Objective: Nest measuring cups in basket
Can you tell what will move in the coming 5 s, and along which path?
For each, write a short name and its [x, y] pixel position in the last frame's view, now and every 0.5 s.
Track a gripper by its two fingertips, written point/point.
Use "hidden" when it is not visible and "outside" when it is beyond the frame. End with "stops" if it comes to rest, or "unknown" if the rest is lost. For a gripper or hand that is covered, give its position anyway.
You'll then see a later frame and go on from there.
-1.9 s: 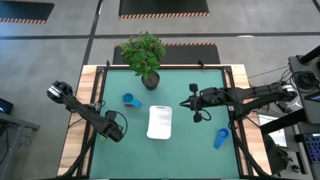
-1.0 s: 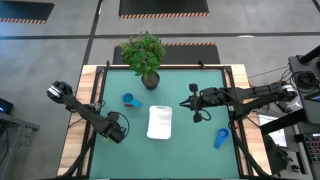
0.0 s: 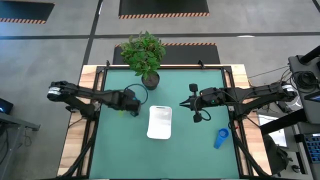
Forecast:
green measuring cup: [122, 105] [125, 103] [126, 102] [126, 102] [126, 102] [126, 102] [126, 102] [127, 101] [128, 101] stops
robot's left gripper: [129, 103]/[129, 103] [130, 98]/[131, 99] [130, 98]/[131, 99] [126, 102]/[126, 103] [118, 108]/[118, 108] [122, 109]/[122, 109] [118, 107]/[118, 107] [124, 113]/[124, 113] [126, 112]/[126, 112] [132, 108]/[132, 108] [133, 110]/[133, 110]

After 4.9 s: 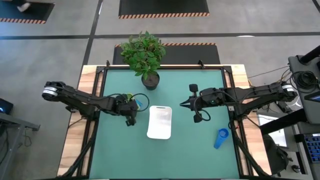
robot's left gripper: [134, 110]/[134, 110] [135, 109]/[135, 109] [136, 107]/[136, 107] [137, 107]/[137, 107] [137, 100]/[137, 100] [139, 99]/[139, 99] [135, 96]/[135, 96] stops
robot's right gripper: [180, 105]/[180, 105] [180, 105]/[180, 105] [180, 105]/[180, 105] [180, 105]/[180, 105] [180, 106]/[180, 106] [184, 109]/[184, 109] [205, 121]/[206, 121] [212, 128]/[212, 128] [216, 137]/[221, 134] [217, 135]/[220, 134] [218, 134]/[219, 134]

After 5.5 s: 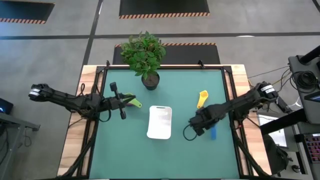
dark blue measuring cup: [213, 128] [184, 105] [159, 95] [144, 93] [136, 92] [134, 93] [133, 94] [133, 95] stops
robot's left gripper: [135, 96]/[135, 96] [132, 94]/[132, 94] [126, 90]/[126, 90] [121, 87]/[121, 87] [119, 87]/[119, 87] [118, 87]/[118, 87] [118, 87]/[118, 87] [118, 87]/[118, 87] [118, 87]/[118, 87] [118, 87]/[118, 87] [123, 91]/[123, 91]
robot's right gripper: [209, 126]/[209, 126] [180, 105]/[180, 105] [157, 97]/[157, 97] [140, 97]/[140, 97] [134, 95]/[134, 95] [132, 97]/[132, 97] [132, 97]/[132, 97] [132, 99]/[132, 99] [132, 99]/[132, 98] [133, 98]/[132, 96] [146, 98]/[146, 97]

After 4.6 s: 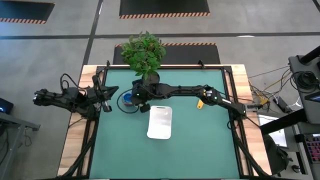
robot's left gripper: [118, 87]/[118, 87] [125, 92]/[125, 92] [136, 98]/[136, 98] [138, 98]/[138, 98] [139, 94]/[139, 94] [138, 93]/[138, 93] [137, 93]/[137, 93] [138, 94]/[138, 94] [140, 92]/[140, 92] [139, 93]/[139, 93] [138, 96]/[138, 96]
robot's right gripper: [134, 97]/[134, 95] [148, 100]/[148, 100] [158, 115]/[158, 115] [167, 113]/[167, 113] [175, 111]/[175, 111] stops

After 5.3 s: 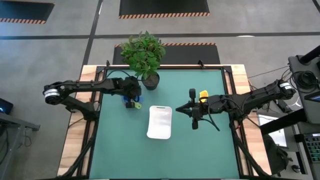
robot's left gripper: [138, 95]/[138, 95] [140, 93]/[140, 93] [140, 95]/[140, 95] [140, 98]/[140, 98] [141, 98]/[141, 98] [139, 99]/[139, 99] [139, 97]/[139, 97] [139, 99]/[139, 99] [139, 102]/[139, 102] [130, 112]/[130, 112] [130, 115]/[130, 115]

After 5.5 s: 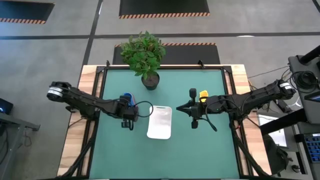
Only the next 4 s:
robot's left gripper: [131, 111]/[131, 111] [133, 111]/[133, 111] [141, 110]/[141, 110] [138, 106]/[138, 106] stops
robot's right gripper: [176, 108]/[176, 108] [176, 108]/[176, 108] [190, 104]/[190, 104] [199, 104]/[201, 103] [198, 100]/[205, 99] [199, 102]/[206, 101] [201, 102]/[207, 101] [201, 101]/[209, 101] [202, 101]/[210, 101]

